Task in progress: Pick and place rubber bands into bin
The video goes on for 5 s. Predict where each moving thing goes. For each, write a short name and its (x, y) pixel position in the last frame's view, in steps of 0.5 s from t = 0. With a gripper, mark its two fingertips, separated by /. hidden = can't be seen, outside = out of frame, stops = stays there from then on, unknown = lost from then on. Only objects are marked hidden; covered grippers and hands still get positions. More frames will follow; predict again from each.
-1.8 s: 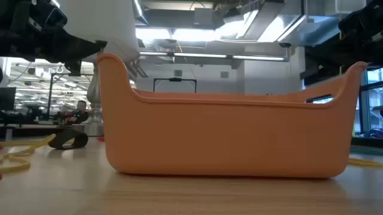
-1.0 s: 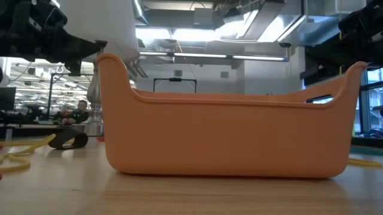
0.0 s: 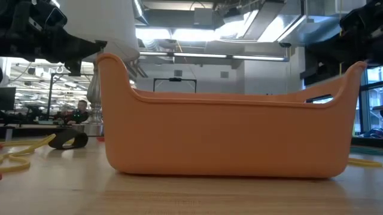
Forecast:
green rubber band: hidden hidden hidden hidden hidden hidden (214, 50) (206, 70) hidden hidden hidden
robot's right gripper: (310, 42)/(308, 44) (288, 11)/(288, 11) (230, 74)/(231, 74) (241, 119)/(244, 119) (235, 140)/(238, 140) (238, 128)/(238, 128) (203, 25)/(203, 25) (200, 65)/(200, 65) (204, 130)/(207, 131) (201, 129)/(215, 133) (218, 134)/(230, 136)

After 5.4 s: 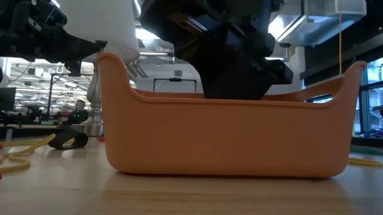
robot's left gripper: (100, 48)/(99, 48) (100, 48)/(99, 48) (100, 48)/(99, 48) (100, 48)/(99, 48) (100, 48)/(99, 48) (101, 49)/(100, 49) (98, 37)/(98, 37) (118, 33)/(118, 33) (172, 28)/(172, 28) (173, 84)/(174, 83) (136, 122)/(131, 123)
robot's right gripper: (218, 133)/(230, 136) (217, 134)/(231, 137) (199, 115)/(209, 118) (200, 114)/(210, 118) (199, 112)/(213, 117) (211, 22)/(220, 34) (261, 23)/(261, 23) (302, 40)/(302, 40) (317, 53)/(317, 53) (316, 50)/(316, 50) (300, 49)/(300, 50)

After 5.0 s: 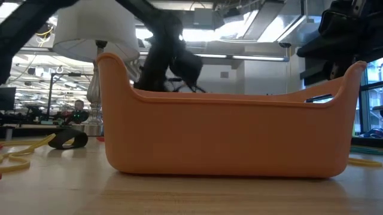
black rubber band: hidden hidden hidden hidden hidden (179, 18) (198, 28) hidden hidden hidden hidden
robot's left gripper: (136, 122)/(131, 123) (124, 132)/(116, 132) (117, 137)/(115, 137) (114, 119)/(114, 119) (141, 72)/(141, 72) (195, 11)/(195, 11) (217, 19)/(217, 19) (210, 122)/(208, 123) (219, 121)/(208, 123) (210, 69)/(204, 66) (160, 46)/(160, 46)
robot's right gripper: (300, 49)/(300, 50) (293, 44)/(293, 45) (290, 44)/(290, 44) (290, 44)/(290, 44) (290, 44)/(290, 44) (293, 43)/(293, 43) (303, 44)/(302, 45) (311, 42)/(311, 43) (311, 53)/(311, 54) stops

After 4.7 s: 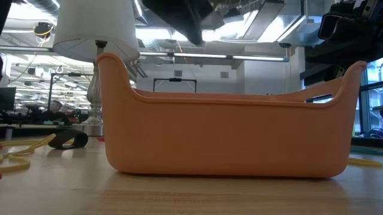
orange plastic bin: (230, 130) (230, 130) (230, 130) (230, 130) (230, 130) (230, 130) (230, 130) (230, 130) (230, 130) (230, 130) (228, 122)
robot's left gripper: (198, 41)/(197, 41) (140, 52)/(139, 52) (100, 68)/(100, 68) (99, 80)/(99, 80) (101, 78)/(101, 78) (101, 78)/(101, 78) (102, 78)/(101, 78) (115, 57)/(115, 57) (118, 42)/(118, 42) (127, 41)/(127, 41) (126, 41)/(126, 41)
robot's right gripper: (310, 54)/(310, 55) (294, 46)/(294, 46) (225, 59)/(226, 59) (205, 103)/(209, 105) (204, 129)/(207, 130) (200, 144)/(203, 144) (205, 127)/(205, 127) (207, 48)/(207, 48) outside (235, 32)/(235, 32) (234, 135)/(234, 135)

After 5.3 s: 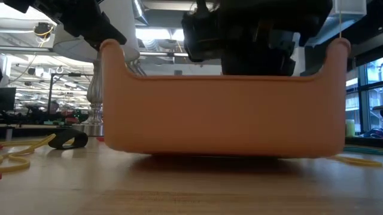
orange plastic bin: (225, 111) (227, 131) stops
red rubber band: (110, 139) hidden hidden hidden hidden hidden hidden hidden (168, 39) (214, 15) (217, 49)
robot's left gripper: (126, 41)/(126, 41) (125, 41)/(125, 41) (126, 41)/(126, 41) (129, 44)/(129, 44) (120, 100)/(127, 98) (112, 126)/(123, 127) (104, 145)/(107, 146) (119, 104)/(119, 104) (166, 5)/(166, 5) outside (218, 20)/(218, 19)
robot's right gripper: (237, 145)/(237, 146) (220, 68)/(222, 80) (254, 32)/(255, 37) (316, 65)/(316, 68) (329, 80)/(328, 82) (330, 78)/(329, 80) (305, 57)/(305, 60) (305, 62)/(305, 65) (306, 65)/(305, 67) (310, 71)/(309, 74) (321, 80)/(320, 83)

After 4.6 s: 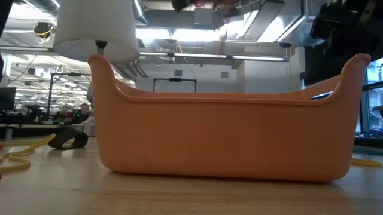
red rubber band: (220, 24) (216, 59) (199, 86) (191, 95) (191, 86) hidden hidden hidden hidden hidden hidden
robot's left gripper: outside (207, 34)/(207, 34) (193, 88)/(193, 88) (193, 106)/(193, 102) (200, 80)/(200, 64) (199, 80)/(199, 71) (197, 72)/(197, 72) (200, 82)/(201, 67) (200, 38)/(200, 35) (147, 43)/(146, 43) (109, 60)/(109, 60)
robot's right gripper: (313, 73)/(312, 76) (322, 80)/(321, 83) (330, 83)/(328, 85) (331, 84)/(330, 86) (331, 84)/(330, 86) (331, 84)/(329, 86) (331, 84)/(329, 86) (331, 83)/(329, 86) (330, 82)/(329, 85) (323, 72)/(322, 75) (291, 66)/(292, 66)

